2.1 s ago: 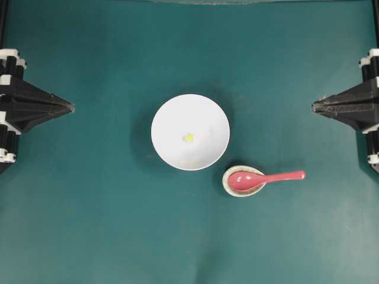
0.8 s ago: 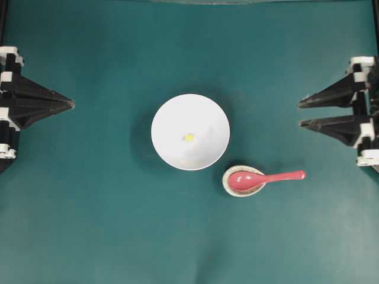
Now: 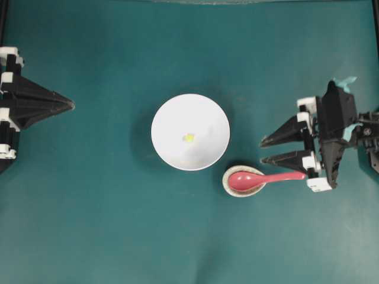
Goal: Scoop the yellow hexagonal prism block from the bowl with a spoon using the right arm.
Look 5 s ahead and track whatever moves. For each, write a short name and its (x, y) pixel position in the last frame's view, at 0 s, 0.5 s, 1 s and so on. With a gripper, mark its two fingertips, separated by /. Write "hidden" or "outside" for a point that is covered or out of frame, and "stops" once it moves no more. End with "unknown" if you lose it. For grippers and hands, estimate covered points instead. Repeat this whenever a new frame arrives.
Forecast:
right gripper: (261, 144)/(261, 161) (266, 159)/(267, 173) (268, 163)/(269, 177) (267, 168)/(269, 182) (269, 169)/(270, 184) (270, 170)/(271, 185) (270, 170)/(271, 185) (269, 170)/(270, 185) (268, 170)/(269, 185) (268, 172)/(268, 182) (267, 172)/(267, 182)

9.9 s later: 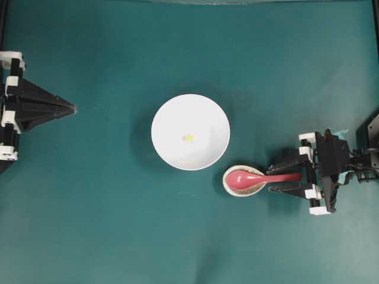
red spoon: (261, 179) (261, 179) (261, 179) (260, 180) (260, 180) (259, 181) (257, 173) (256, 163) (259, 167) (258, 171) (259, 176)
right gripper: (266, 172)/(269, 189) (267, 172)/(269, 188) (267, 172)/(269, 188) (267, 173)/(268, 187) (266, 175)/(267, 185) (265, 175)/(266, 185) (264, 166)/(265, 176) (264, 156)/(266, 166) (267, 159)/(269, 169) (266, 164)/(268, 173) (266, 168)/(267, 177)

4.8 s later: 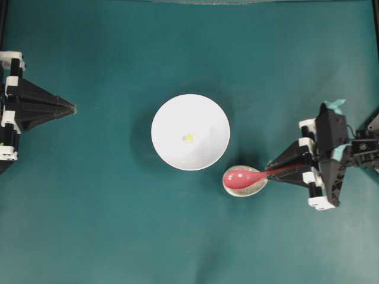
right gripper: (266, 168)/(268, 177) (265, 168)/(266, 177) (265, 168)/(266, 178) (267, 166)/(268, 180) (272, 166)/(273, 183) (270, 169)/(272, 186) stops

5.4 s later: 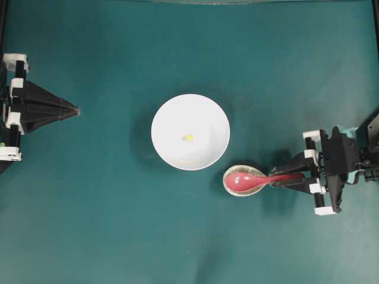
red spoon: (261, 180) (259, 158) (250, 135) (237, 129) (222, 127) (224, 128) (225, 129) (222, 134) (214, 135) (208, 132) (202, 129)
yellow hexagonal block: (189, 138) (189, 138) (189, 138) (189, 138) (189, 138) (190, 137) (190, 137) (190, 137) (186, 137) (179, 134) (174, 131)
right gripper: (269, 174)/(271, 185) (270, 151)/(271, 162) (261, 128)/(261, 138) (244, 122)/(244, 131) (227, 120)/(227, 128) (228, 122)/(229, 130) (229, 124)/(229, 131) (227, 128)/(226, 136) (218, 130)/(218, 138) (212, 127)/(212, 135) (207, 125)/(206, 133)

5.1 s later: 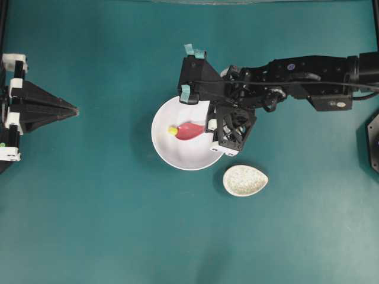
red spoon: (201, 129) (195, 126) (194, 126) (198, 123) (200, 129) (199, 134) (197, 135) (195, 134) (196, 135) (198, 135) (200, 135)
yellow hexagonal block: (173, 131) (167, 128) (165, 127) (165, 127) (164, 134) (164, 138) (162, 137) (159, 136) (161, 135) (164, 134) (167, 133)
right gripper: (206, 124)/(205, 133) (201, 122)/(200, 130) (200, 121)/(199, 129) (203, 118)/(202, 126) (204, 124)/(203, 132) (203, 128)/(202, 137) (201, 129)/(200, 137) (199, 128)/(198, 137) (201, 129)/(199, 138) (203, 130)/(201, 138) (204, 130)/(203, 138)

